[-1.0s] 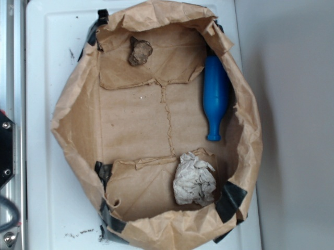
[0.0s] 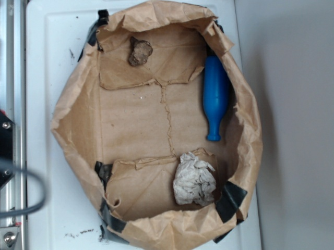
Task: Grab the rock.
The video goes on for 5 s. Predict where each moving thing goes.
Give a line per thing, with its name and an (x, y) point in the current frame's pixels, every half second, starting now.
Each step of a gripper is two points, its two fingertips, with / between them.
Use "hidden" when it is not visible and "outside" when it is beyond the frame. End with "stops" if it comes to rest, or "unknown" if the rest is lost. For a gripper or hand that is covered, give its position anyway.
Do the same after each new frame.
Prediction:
black robot gripper: outside (97, 49)/(143, 54) (124, 49)/(169, 55) (131, 56)/(172, 65) (137, 62)/(175, 75) (135, 55)/(171, 72) (131, 52)/(165, 70) (128, 51)/(161, 71) (128, 49)/(159, 69) (130, 41)/(161, 61) (125, 33)/(157, 54)

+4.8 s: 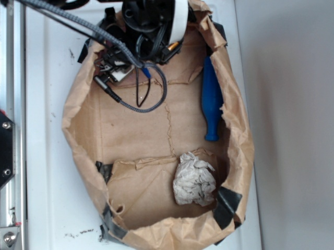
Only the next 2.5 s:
blue plastic bottle: (213, 94) (212, 94) (212, 94) (206, 95) stops
black robot gripper: (129, 32)/(162, 53) (118, 34)/(149, 55) (119, 36)/(148, 56) (130, 46)/(149, 59) (133, 42)/(151, 53) (133, 35)/(151, 46)

